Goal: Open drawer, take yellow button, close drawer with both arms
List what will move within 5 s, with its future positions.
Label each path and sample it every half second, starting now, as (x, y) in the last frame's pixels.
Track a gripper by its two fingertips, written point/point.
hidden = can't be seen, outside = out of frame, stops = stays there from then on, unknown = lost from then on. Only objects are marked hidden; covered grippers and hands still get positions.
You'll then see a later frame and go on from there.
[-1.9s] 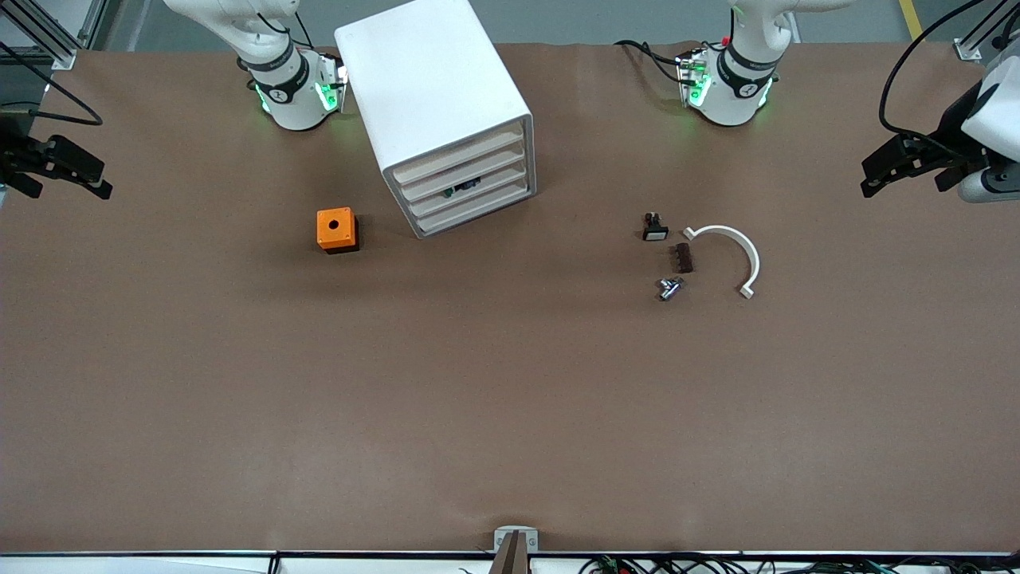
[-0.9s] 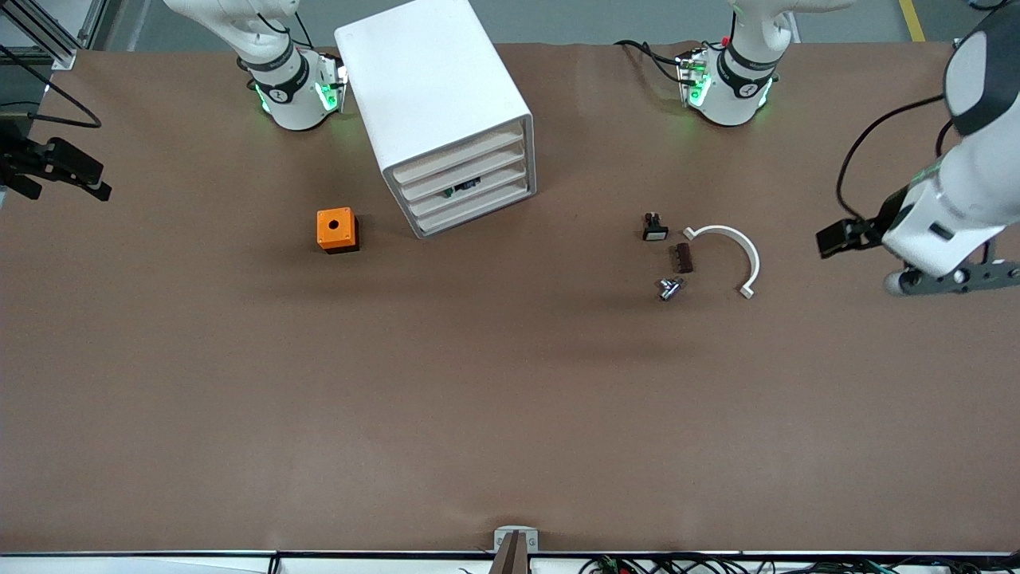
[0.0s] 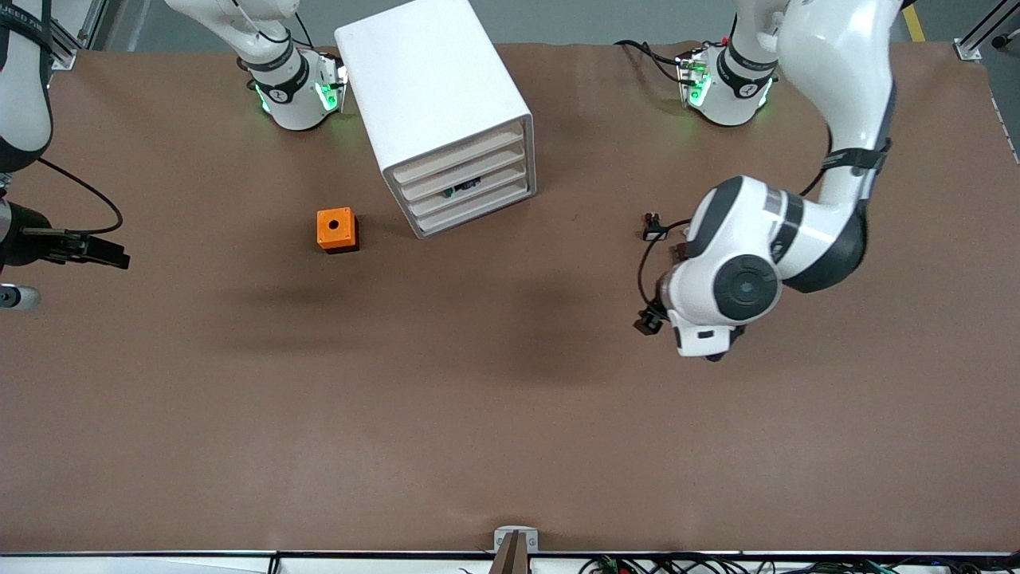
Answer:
white drawer: (451, 137) (451, 137) (451, 137) (451, 137) (451, 137) (452, 138) (463, 163) (470, 183) (476, 202) (480, 215) (480, 215)
yellow button with dark body: hidden hidden hidden hidden hidden hidden (475, 171) (481, 190) (488, 214) (492, 230) (492, 230)
robot's left gripper: (642, 313)/(671, 273) (581, 286)/(590, 240) (520, 246)/(517, 203) (493, 217)/(485, 177) (472, 182)/(465, 151) (464, 158)/(462, 148) (478, 178)/(476, 173) (522, 242)/(521, 237) (562, 293)/(559, 264) (616, 344)/(613, 297) (626, 380)/(624, 330)
robot's right gripper: (67, 258)/(125, 262) (120, 248)/(169, 264) (202, 243)/(250, 265) (236, 240)/(281, 266) (246, 238)/(292, 262) (269, 237)/(314, 263) (366, 202)/(407, 233) (413, 178)/(450, 212) (470, 170)/(500, 205) (485, 192)/(510, 230) (490, 203)/(513, 241)

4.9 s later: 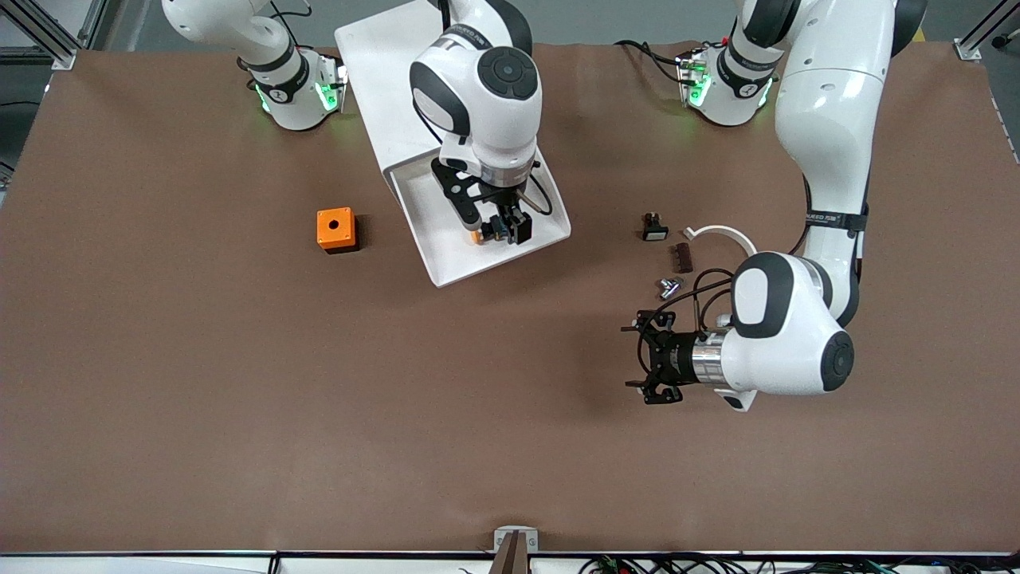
white drawer: (480, 215) (480, 215) (480, 215) (473, 198) (464, 173) (455, 148) (452, 138) stops
yellow button with dark body: (492, 230) (492, 230) (485, 236) (402, 269) (283, 315) (164, 362) (160, 371) (168, 370) stops
robot's left gripper: (628, 381)/(624, 331) (610, 365)/(618, 316) (564, 336)/(592, 296) (529, 308)/(566, 278) (484, 267)/(525, 245) (459, 211)/(501, 194) (452, 183)/(493, 166) (454, 182)/(493, 163) (546, 278)/(586, 248) (697, 316)/(744, 286) (800, 266)/(861, 243)
robot's right gripper: (488, 201)/(513, 239) (494, 213)/(510, 238) (497, 222)/(508, 238) (414, 232)/(433, 246) (217, 319)/(240, 325) (151, 351)/(171, 353) (159, 356)/(178, 358) (159, 359)/(179, 361) (143, 354)/(186, 356) (111, 301)/(162, 305) (79, 258)/(140, 260)

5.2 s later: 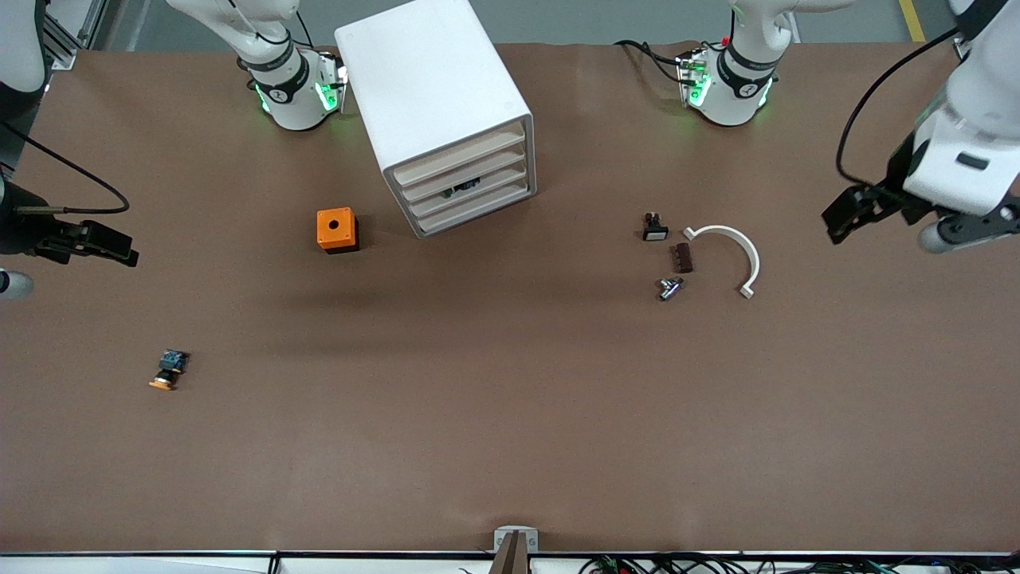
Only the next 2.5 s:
robot's left gripper: (835, 238)/(903, 219) (873, 180)/(943, 171) (847, 160)/(918, 154) stops
robot's right gripper: (71, 258)/(133, 260) (45, 260)/(110, 264) (48, 224)/(115, 228) (64, 193)/(130, 197) (72, 192)/(137, 195) unknown

